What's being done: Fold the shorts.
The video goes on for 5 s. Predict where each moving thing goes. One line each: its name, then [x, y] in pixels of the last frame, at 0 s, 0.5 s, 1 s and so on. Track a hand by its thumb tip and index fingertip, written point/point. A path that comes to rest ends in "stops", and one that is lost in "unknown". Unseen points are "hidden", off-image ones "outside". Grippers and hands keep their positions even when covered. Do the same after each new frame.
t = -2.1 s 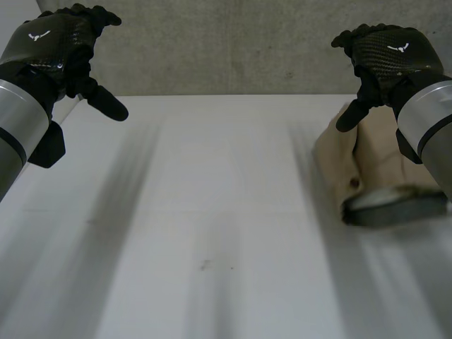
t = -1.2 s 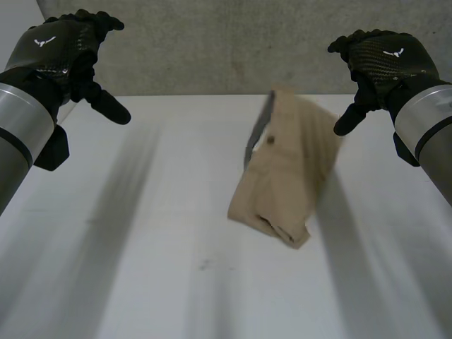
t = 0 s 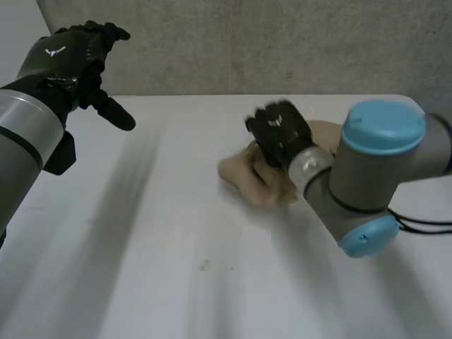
khaki shorts: [282, 161] [210, 114] [258, 236] [258, 236] [249, 218] [221, 191] [201, 191] [198, 191] [195, 186] [196, 177] [207, 205]
left robot hand: [131, 126]/[128, 37] [95, 62]/[81, 0] [138, 131]/[136, 42] [207, 294]/[226, 207] [204, 254]/[217, 194] [164, 173]/[169, 125] [143, 202]/[152, 144] [144, 240]/[154, 188] [147, 224]/[153, 189] [124, 153]/[128, 129] [132, 181]/[138, 159]
right robot hand: [272, 162]/[249, 127] [305, 21]/[293, 0] [338, 174]/[321, 109] [321, 192]/[278, 156] [323, 182]/[290, 153] [298, 175]/[279, 146] [275, 203]/[263, 172] [277, 204]/[267, 175] [282, 196]/[271, 167] [304, 166]/[286, 135] [319, 199]/[295, 166]

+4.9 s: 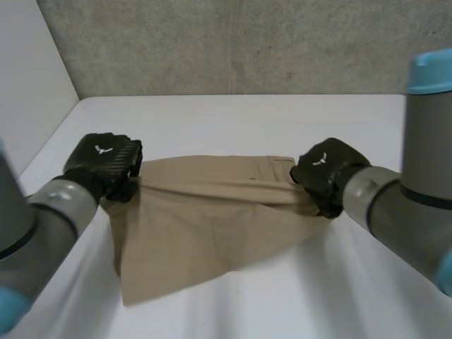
khaki shorts: [206, 218] [210, 156] [218, 151] [227, 184] [211, 184] [190, 175] [192, 172] [221, 180] [219, 195] [218, 201] [206, 196]
left robot hand: [132, 192]/[138, 172] [131, 137]/[139, 111] [135, 153]/[145, 123] [144, 217]/[156, 185] [114, 161]/[124, 135] [75, 76]/[82, 56] [79, 42]/[85, 24] [137, 93]/[143, 67] [141, 183]/[155, 133] [139, 223]/[152, 171] [114, 210]/[121, 167]
right robot hand: [320, 210]/[295, 177] [313, 154]/[295, 119] [321, 172]/[303, 133] [337, 239]/[315, 196] [352, 193]/[335, 153] [366, 118]/[357, 84] [352, 80]/[347, 49] [309, 111]/[299, 76] [315, 199]/[293, 147] [317, 243]/[291, 186] [316, 253]/[289, 197]

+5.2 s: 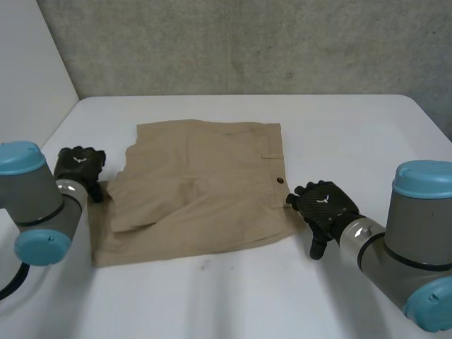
khaki shorts: [198, 192] [198, 192] [194, 191] [193, 189] [191, 188] [191, 186] [191, 185] [204, 210] [220, 218] [230, 204] [236, 194]
left robot hand: [99, 199]/[103, 158] [122, 201]/[131, 160] [104, 172]/[106, 134] [101, 203]/[108, 163] [97, 234]/[110, 192] [95, 257]/[112, 216] [99, 245]/[111, 218] [99, 274]/[114, 250] [122, 239]/[140, 215] [159, 161]/[175, 132] [172, 162]/[190, 111]
right robot hand: [316, 256]/[289, 201] [316, 258]/[290, 201] [318, 257]/[291, 201] [306, 244]/[284, 200] [294, 230]/[277, 199] [284, 219]/[272, 197] [283, 215]/[273, 195] [313, 256]/[292, 232] [336, 246]/[314, 222] [339, 189]/[325, 163] [333, 177]/[318, 129]

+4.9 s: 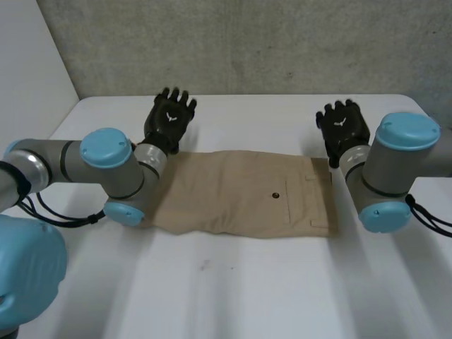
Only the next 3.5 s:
khaki shorts: [236, 194] [236, 194] [246, 196] [280, 209] [280, 211] [269, 209] stops
left robot hand: [174, 150]/[194, 102] [162, 208]/[177, 145] [151, 226]/[165, 159] [145, 226]/[160, 158] [176, 210]/[193, 140] [216, 189]/[235, 118] [225, 196]/[245, 141] [226, 205]/[246, 161]
right robot hand: [333, 165]/[319, 116] [330, 226]/[315, 182] [347, 218]/[337, 193] [357, 174]/[343, 150] [334, 176]/[316, 135] [304, 191]/[283, 128] [319, 196]/[298, 132] [334, 197]/[314, 136]

